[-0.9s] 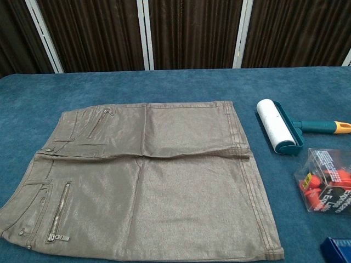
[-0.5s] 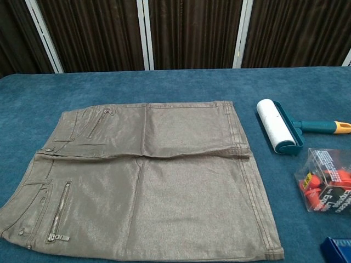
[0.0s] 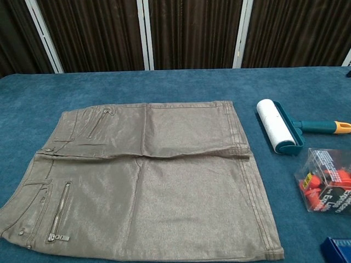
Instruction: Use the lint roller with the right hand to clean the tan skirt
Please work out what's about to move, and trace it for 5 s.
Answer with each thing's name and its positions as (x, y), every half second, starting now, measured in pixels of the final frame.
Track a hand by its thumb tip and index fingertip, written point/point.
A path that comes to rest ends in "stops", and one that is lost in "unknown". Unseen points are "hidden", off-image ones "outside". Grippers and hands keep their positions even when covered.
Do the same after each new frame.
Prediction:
teal lint roller: (292, 127) (292, 127) (292, 127) (291, 126) (288, 126) (266, 107) (198, 125) (150, 170) (162, 171) (196, 136) (201, 133)
right robot hand: (350, 100)/(347, 76) (329, 124)/(312, 99) (324, 137)/(301, 113) (333, 136)/(312, 117) (328, 133)/(312, 119) (302, 110)/(288, 98) (235, 106)/(219, 99) (186, 134)/(168, 131) (185, 127)/(169, 133) (217, 99)/(203, 106) (220, 91)/(208, 104)

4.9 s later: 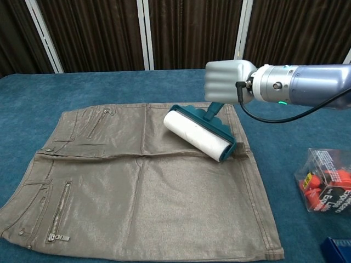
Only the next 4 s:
teal lint roller: (205, 125) (186, 164) (185, 173) (208, 142) (211, 144) (193, 178) (205, 163) (242, 128) (275, 106)
right robot hand: (225, 88)/(213, 96) (200, 103)/(191, 133) (197, 102)/(188, 143) (225, 80)/(214, 116) (230, 82)/(217, 118) (208, 107)/(197, 148) (219, 96)/(208, 135) (264, 79)/(251, 103) (306, 75)/(292, 81)

